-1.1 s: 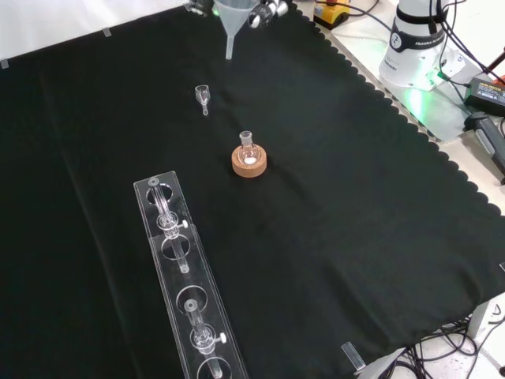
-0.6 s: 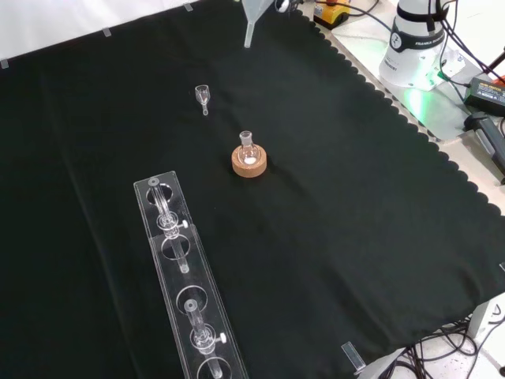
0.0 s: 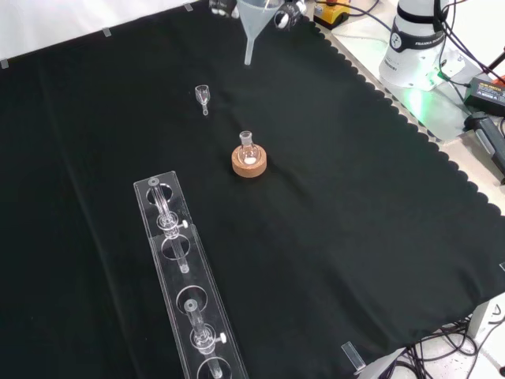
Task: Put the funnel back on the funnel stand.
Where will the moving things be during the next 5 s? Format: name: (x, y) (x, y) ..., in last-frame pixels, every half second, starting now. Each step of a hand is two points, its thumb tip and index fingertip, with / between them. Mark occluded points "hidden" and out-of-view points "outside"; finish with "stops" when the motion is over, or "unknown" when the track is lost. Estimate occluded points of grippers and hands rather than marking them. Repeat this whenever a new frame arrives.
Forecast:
translucent plastic funnel: (256, 16) (221, 48) (191, 72) (133, 112) (104, 143) (112, 133) (134, 130) (148, 141) (151, 152) (148, 160) (150, 177)
five-fingered robot hand: (280, 23)/(229, 13) (246, 62)/(190, 54) (214, 91)/(159, 83) (158, 136)/(97, 129) (128, 167)/(70, 162) (135, 157)/(78, 150) (157, 155)/(100, 148) (171, 167)/(116, 161) (175, 177)/(121, 172) (171, 185)/(119, 181) (174, 200)/(115, 196)

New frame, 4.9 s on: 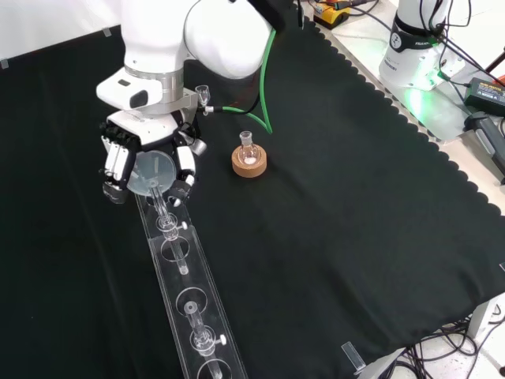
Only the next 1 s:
five-fingered robot hand: (174, 201)/(122, 197) (173, 198)/(85, 190) (169, 168)/(66, 157)

